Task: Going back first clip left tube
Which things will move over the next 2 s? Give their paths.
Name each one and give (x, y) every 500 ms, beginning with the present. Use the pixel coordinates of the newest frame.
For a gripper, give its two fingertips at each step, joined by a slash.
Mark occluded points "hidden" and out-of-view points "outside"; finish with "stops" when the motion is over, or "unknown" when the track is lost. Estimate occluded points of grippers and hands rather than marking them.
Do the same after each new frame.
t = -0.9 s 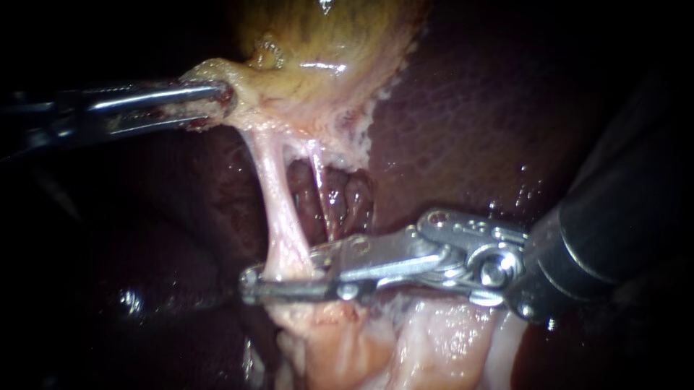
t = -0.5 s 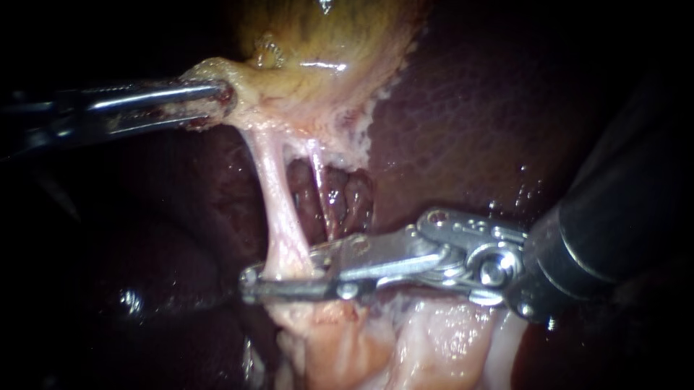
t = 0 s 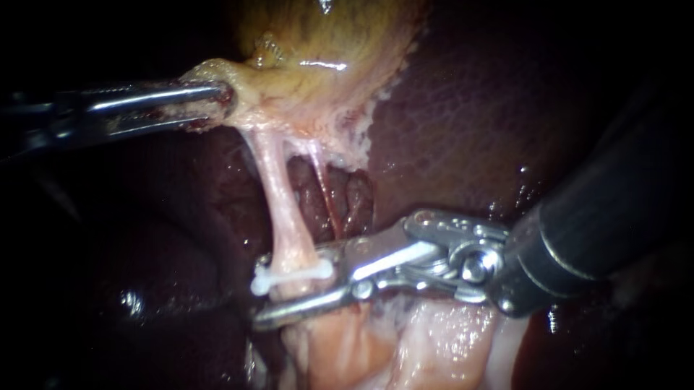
white surgical clip: (292, 275) (287, 264) (285, 259) (287, 262) (293, 268)
yellow-green gallbladder: (313, 67) (313, 66) (311, 64) (317, 66) (329, 70)
thick pink duct: (282, 208) (280, 202) (277, 199) (284, 203) (297, 208)
left gripper: (232, 91)/(228, 110) (230, 92)/(226, 111) (228, 93)/(224, 112) (242, 96)/(238, 115) (268, 102)/(264, 119)
right gripper: (259, 263)/(254, 323) (292, 218)/(286, 283) (368, 193)/(368, 265) (417, 186)/(421, 261) (427, 182)/(433, 257)

